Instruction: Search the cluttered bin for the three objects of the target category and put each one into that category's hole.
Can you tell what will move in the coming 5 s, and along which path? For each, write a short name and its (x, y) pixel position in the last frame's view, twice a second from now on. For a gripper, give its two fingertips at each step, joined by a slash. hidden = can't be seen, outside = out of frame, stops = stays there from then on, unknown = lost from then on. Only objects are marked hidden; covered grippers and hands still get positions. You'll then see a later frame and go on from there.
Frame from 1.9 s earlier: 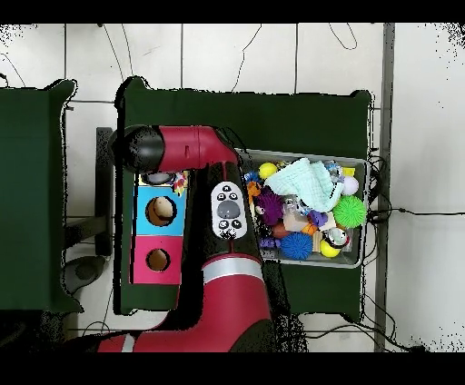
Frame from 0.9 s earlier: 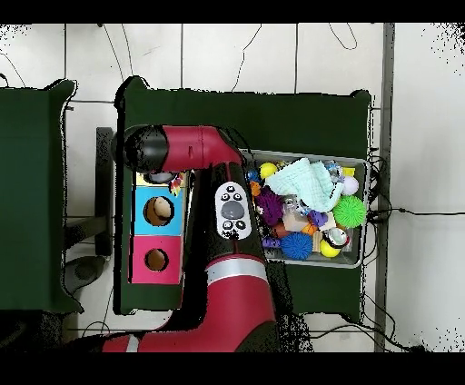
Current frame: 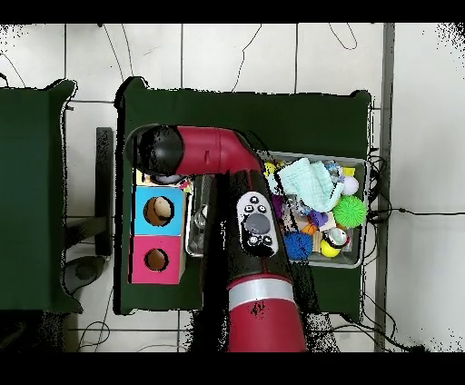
polka-dot cloth: (166, 166) (167, 168) (166, 168) (166, 168) (173, 168) (176, 165) (166, 150) (160, 145) (160, 151) (166, 170) (157, 166)
gripper: (172, 157)/(172, 157) (188, 142)/(188, 142) (179, 143)/(179, 143) (175, 159)/(175, 159) (185, 171)/(185, 171) (184, 162)/(184, 162) (174, 137)/(174, 137) (174, 135)/(174, 135) (174, 147)/(174, 147) (174, 163)/(174, 163) (166, 154)/(166, 154)

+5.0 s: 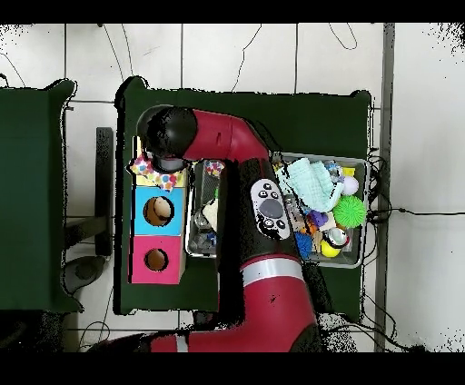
polka-dot cloth: (157, 166) (154, 154) (151, 172) (153, 176) (151, 174) (151, 174) (151, 174) (151, 173) (151, 172) (150, 162) (152, 157)
gripper: (166, 154)/(166, 154) (160, 145)/(160, 145) (156, 167)/(156, 167) (157, 189)/(157, 189) (156, 184)/(156, 184) (156, 184)/(156, 184) (156, 184)/(156, 184) (156, 184)/(156, 184) (157, 183)/(157, 183) (160, 168)/(160, 168) (166, 158)/(166, 158)

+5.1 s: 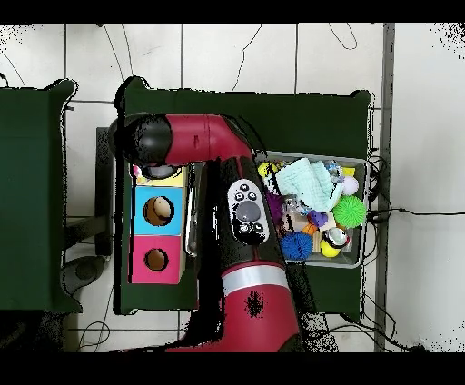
polka-dot cloth: (153, 157) (153, 158) (153, 159) (152, 158) (152, 157) (152, 157) (152, 157) (149, 162) (146, 165) (150, 159) (155, 157)
gripper: (163, 161)/(163, 161) (170, 153)/(170, 153) (171, 150)/(171, 150) (171, 151)/(171, 151) (172, 157)/(172, 157) (173, 153)/(173, 153) (171, 151)/(171, 151) (171, 152)/(171, 152) (166, 170)/(166, 170) (162, 170)/(162, 170) (160, 151)/(160, 151)

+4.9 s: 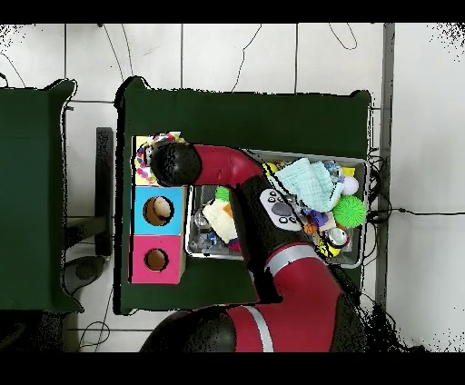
gripper: (160, 151)/(160, 151) (160, 164)/(160, 164) (164, 170)/(164, 170) (168, 169)/(168, 169) (171, 162)/(171, 162) (171, 158)/(171, 158) (171, 157)/(171, 157) (170, 156)/(170, 156) (168, 155)/(168, 155) stops

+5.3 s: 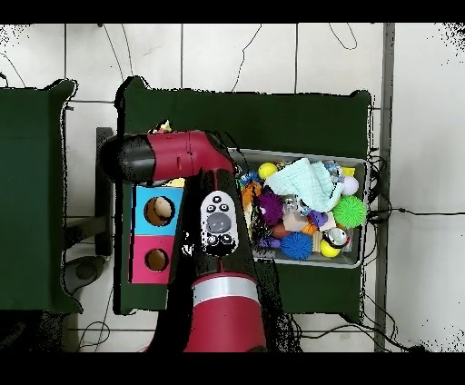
gripper: (167, 152)/(167, 152) (183, 134)/(183, 134) (192, 122)/(192, 122) (199, 118)/(199, 118) (196, 113)/(196, 113) (191, 106)/(191, 106) (182, 103)/(182, 103) (174, 107)/(174, 107) (173, 118)/(173, 118) (160, 127)/(176, 128) (155, 129)/(171, 130)

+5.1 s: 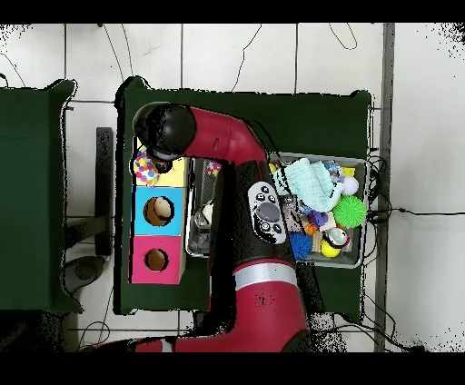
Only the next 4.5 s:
polka-dot cloth: (150, 158) (150, 158) (150, 158) (150, 158) (150, 158) (150, 161) (151, 162) (152, 164) (156, 169) (159, 172)
gripper: (155, 129)/(171, 129) (155, 135)/(171, 135) (150, 136)/(166, 137) (144, 135)/(160, 136) (143, 137)/(159, 138) (141, 141)/(156, 142) (146, 148)/(146, 148) (145, 149)/(145, 149) (146, 158)/(146, 158) (151, 166)/(151, 166)

